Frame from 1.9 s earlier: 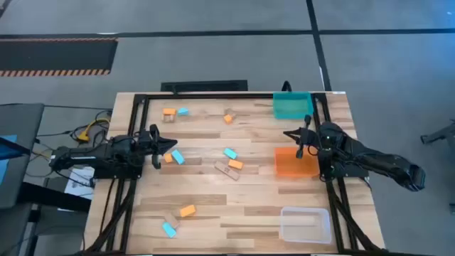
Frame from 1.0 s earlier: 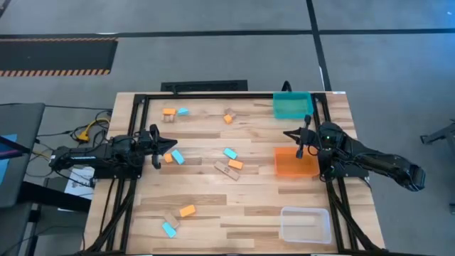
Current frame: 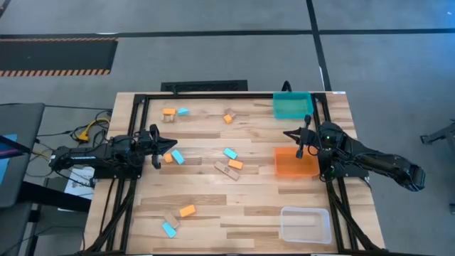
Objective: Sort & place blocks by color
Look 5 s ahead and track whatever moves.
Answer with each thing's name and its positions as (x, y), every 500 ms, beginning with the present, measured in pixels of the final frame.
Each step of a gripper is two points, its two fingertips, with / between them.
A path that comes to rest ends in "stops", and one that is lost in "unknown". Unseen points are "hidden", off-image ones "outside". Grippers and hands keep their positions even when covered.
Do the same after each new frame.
robot's left gripper: (178, 142)/(178, 142) (178, 142)/(178, 142) (176, 138)/(176, 138) (164, 122)/(164, 122) (179, 124)/(179, 124) (193, 139)/(193, 139) (192, 178)/(192, 178) (184, 211)/(184, 211) (187, 209)/(188, 220) (191, 203)/(195, 217) (190, 204)/(194, 216)
robot's right gripper: (283, 134)/(283, 133) (283, 134)/(283, 133) (283, 133)/(283, 131) (293, 118)/(293, 117) (299, 115)/(299, 114) (274, 124)/(274, 123) (248, 141)/(248, 139) (247, 161)/(247, 154) (253, 176)/(254, 164) (257, 176)/(257, 165) (259, 179)/(260, 168)

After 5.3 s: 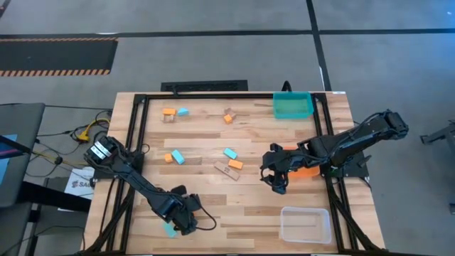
orange rectangular block: (188, 210) hidden hidden (260, 154) (281, 153) (286, 156) (286, 161) (283, 166) stops
robot's left gripper: (192, 209)/(193, 214) (203, 205)/(203, 210) (237, 171)/(238, 176) (267, 149)/(268, 153) (287, 153)/(289, 157) (294, 154)/(296, 159) (292, 151)/(295, 161) (279, 142)/(281, 154) (235, 134)/(236, 146) (196, 130)/(201, 141) (177, 148)/(172, 158)
robot's right gripper: (261, 180)/(261, 169) (265, 178)/(265, 166) (275, 169)/(275, 158) (287, 161)/(285, 151) (290, 160)/(288, 149) (290, 160)/(288, 150) (290, 160)/(288, 150) (290, 160)/(288, 150) (285, 149)/(284, 138) (265, 145)/(265, 134) (242, 145)/(243, 136)

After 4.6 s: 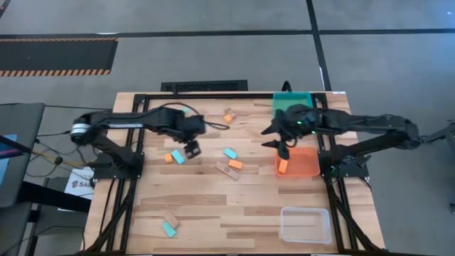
blue rectangular block: (178, 156) (178, 156) (178, 156) (187, 155) (197, 153) (207, 151) (236, 132) (265, 113) (279, 106) (284, 107) (289, 108)
robot's left gripper: (189, 135)/(194, 145) (177, 149)/(171, 159) (183, 153)/(176, 161) (182, 156)/(176, 163) (189, 158)/(187, 162) (209, 149)/(209, 154) (229, 129)/(231, 133) (264, 106)/(266, 109) (285, 99)/(288, 100) (281, 95)/(284, 96) (281, 95)/(286, 98)
robot's right gripper: (260, 146)/(260, 134) (240, 147)/(242, 138) (239, 153)/(240, 145) (239, 154)/(240, 146) (241, 156)/(242, 148) (250, 153)/(251, 144) (262, 152)/(262, 143) (270, 150)/(270, 141) stops

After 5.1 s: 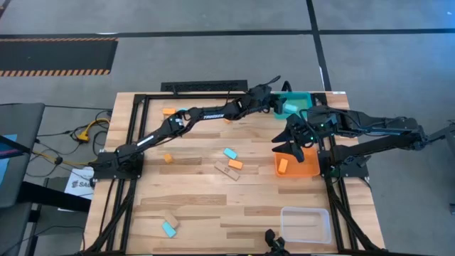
robot's left gripper: (281, 95)/(287, 99) (276, 101)/(280, 108) (243, 122)/(243, 129) (219, 127)/(219, 132) (182, 159)/(181, 163) (174, 205)/(168, 214) (177, 213)/(170, 223) (177, 215)/(170, 223) (179, 212)/(176, 216) (217, 192)/(215, 197) (257, 202)/(257, 207)
robot's right gripper: (272, 150)/(272, 142) (271, 150)/(271, 141) (270, 149)/(270, 140) (269, 147)/(269, 138) (259, 144)/(259, 135) (249, 149)/(250, 141) (250, 153)/(250, 144) (250, 153)/(250, 144) (252, 153)/(252, 144) (266, 156)/(265, 148) (284, 176)/(280, 166)

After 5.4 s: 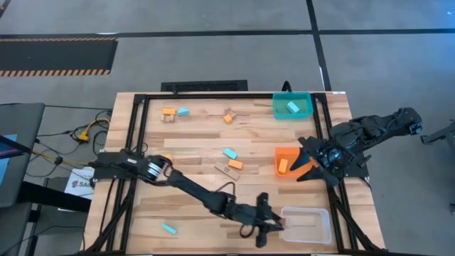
plain wooden block: (284, 223) (295, 225) (293, 220) stops
robot's left gripper: (284, 223)/(284, 229) (298, 224)/(298, 230) (297, 221)/(297, 234) (295, 215)/(293, 233) (255, 181)/(253, 196) (212, 140)/(212, 150) (186, 103)/(190, 108) (179, 106)/(184, 113) (178, 108)/(184, 116) (181, 108)/(187, 116) (182, 108)/(188, 116)
robot's right gripper: (297, 181)/(290, 170) (297, 182)/(291, 171) (297, 182)/(291, 171) (297, 182)/(291, 171) (296, 180)/(289, 169) (277, 160)/(277, 149) (258, 154)/(262, 145) (257, 148)/(260, 139) stops

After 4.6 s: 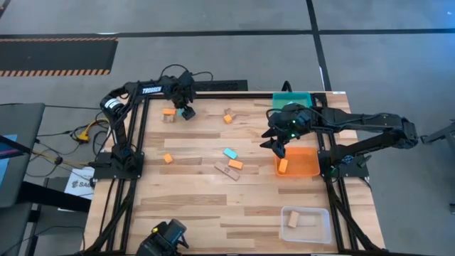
small blue block: (183, 112) (183, 112) hidden hidden (264, 109) (277, 102) (282, 103) (283, 105) stops
robot's left gripper: (184, 107)/(190, 115) (182, 108)/(188, 115) (185, 115)/(187, 118) (208, 124)/(210, 127) (256, 113)/(258, 115) (280, 99)/(283, 101) (280, 97)/(282, 99) (283, 100)/(286, 104) (281, 96)/(286, 103) (275, 102)/(280, 109) (256, 105)/(260, 112)
robot's right gripper: (260, 146)/(262, 137) (260, 146)/(262, 137) (260, 146)/(262, 137) (265, 147)/(266, 138) (268, 141)/(269, 132) (268, 141)/(269, 131) (267, 135)/(268, 126) stops

